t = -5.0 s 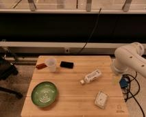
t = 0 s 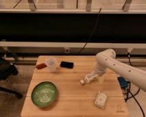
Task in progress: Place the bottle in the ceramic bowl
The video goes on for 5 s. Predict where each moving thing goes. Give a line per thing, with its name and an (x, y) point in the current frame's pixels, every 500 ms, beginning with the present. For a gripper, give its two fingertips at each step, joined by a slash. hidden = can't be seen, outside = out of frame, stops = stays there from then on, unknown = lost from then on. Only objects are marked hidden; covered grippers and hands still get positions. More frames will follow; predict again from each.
white plastic bottle: (91, 77) (91, 77) (90, 78) (90, 79) (89, 80) (88, 80) (88, 81) (87, 82) (86, 82) (86, 83) (85, 84)
robot's right gripper: (98, 83)/(90, 71) (98, 84)/(90, 72) (98, 85)/(90, 73) (97, 85)/(89, 73) (97, 86)/(90, 74) (96, 85)/(91, 77) (94, 81)/(93, 80) (94, 81)/(93, 80) (94, 84)/(90, 78) (88, 81)/(87, 79) (84, 83)/(83, 82)

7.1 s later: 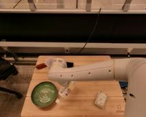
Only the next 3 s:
white plastic bottle: (66, 90) (61, 91) (53, 92) (46, 92) (44, 93) (43, 94) (41, 95)
robot's right gripper: (66, 87)/(65, 87) (61, 88)/(60, 88) (53, 89)/(52, 89) (46, 90)/(45, 90) (45, 92)/(43, 92) (48, 94)/(36, 92) (50, 95)/(34, 92)

